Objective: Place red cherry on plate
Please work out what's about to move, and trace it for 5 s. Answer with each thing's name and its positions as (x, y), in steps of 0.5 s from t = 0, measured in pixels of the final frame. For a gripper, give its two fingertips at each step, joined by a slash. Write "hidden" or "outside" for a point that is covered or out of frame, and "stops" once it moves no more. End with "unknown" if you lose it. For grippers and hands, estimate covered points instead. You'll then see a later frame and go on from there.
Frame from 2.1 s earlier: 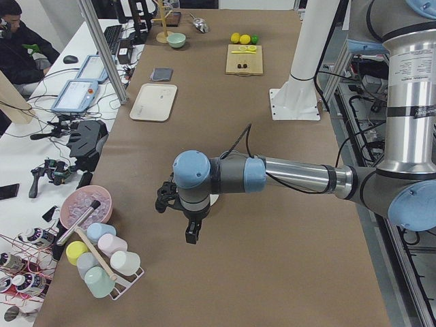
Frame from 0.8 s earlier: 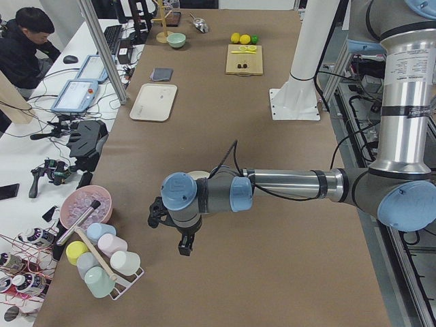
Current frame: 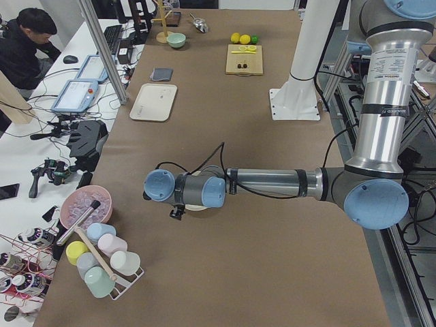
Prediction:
round cream plate: (198, 190) (198, 190) (198, 190) (198, 190) (198, 190) (198, 190) (200, 189) (206, 187) (206, 171) (203, 148) (201, 124)
robot's left gripper: (183, 212)/(191, 190) (183, 219)/(191, 197) (188, 214)/(195, 194) (192, 216)/(200, 197) (193, 219)/(201, 200) (193, 219)/(200, 203) (194, 214)/(197, 208) (198, 211)/(198, 209) (200, 205)/(201, 204) (202, 185)/(203, 184) (194, 150)/(194, 149)

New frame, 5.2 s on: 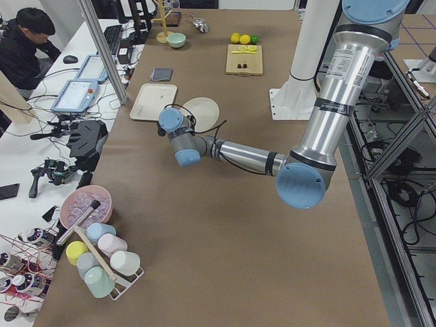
round cream plate: (200, 114) (207, 105) (213, 96) (217, 95) (219, 98) stops
robot's left gripper: (193, 136)/(193, 135) (199, 115)/(199, 114) (210, 108)/(210, 107) (217, 107)/(217, 107) (216, 110)/(216, 109) (215, 112)/(215, 111) (209, 116)/(213, 105) (197, 140)/(202, 123) (201, 186)/(207, 165) (203, 222)/(208, 199) (203, 238)/(208, 213)
robot's right gripper: outside outside outside outside outside outside outside outside outside outside (208, 8)/(206, 1)

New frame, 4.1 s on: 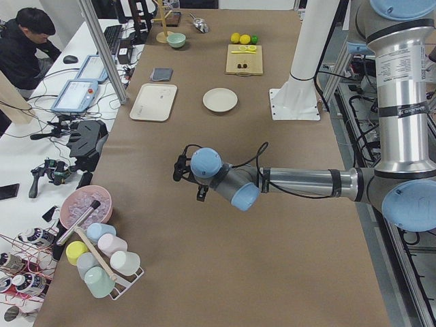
robot's left gripper: (202, 193)/(208, 172) (203, 227)/(208, 203) (203, 239)/(207, 214) (202, 240)/(206, 215) (201, 240)/(205, 215) (199, 238)/(204, 213) (198, 236)/(203, 211) stops
robot's right gripper: outside outside (208, 11)/(206, 5) (219, 27)/(217, 20) (232, 38)/(231, 30) (238, 50)/(237, 42) (238, 60)/(237, 51) (240, 65)/(239, 57) (241, 69)/(240, 61) (242, 70)/(241, 64) (241, 69)/(241, 66)

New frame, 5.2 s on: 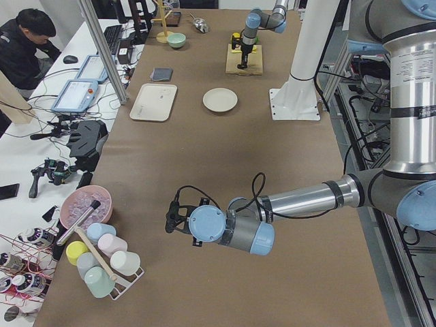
dark red cherry pair: (242, 65) (237, 51) (232, 36) (227, 27) (222, 43) (218, 59) (216, 72) (216, 84) (217, 89) (219, 94) (220, 99)
robot's left gripper: (197, 235)/(202, 209) (197, 235)/(202, 209) (197, 235)/(202, 210) (197, 237)/(202, 212) (199, 240)/(204, 214) (200, 243)/(204, 218) (201, 247)/(205, 221) (200, 247)/(203, 221) (194, 243)/(198, 217) (191, 241)/(194, 215) (191, 241)/(195, 215)
robot's right gripper: (241, 69)/(241, 67) (241, 65)/(241, 64) (236, 44)/(236, 43) (225, 27)/(226, 26) (215, 38)/(215, 37) (217, 61)/(217, 60) (219, 77)/(219, 76) (215, 88)/(215, 87) (215, 92)/(216, 91) (219, 97)/(220, 92) (222, 97)/(223, 87)

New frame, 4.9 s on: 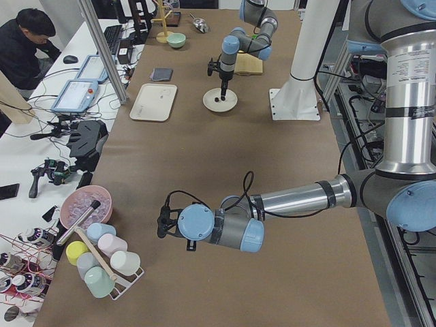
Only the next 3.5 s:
robot's left gripper: (191, 241)/(195, 215) (193, 242)/(196, 216) (194, 242)/(197, 216) (193, 240)/(197, 214) (191, 227)/(197, 203) (193, 217)/(201, 195) (192, 213)/(199, 191) (180, 214)/(185, 191)
robot's right gripper: (222, 98)/(223, 89) (223, 80)/(224, 70) (212, 49)/(212, 40) (207, 21)/(205, 13) (209, 2)/outside outside outside outside

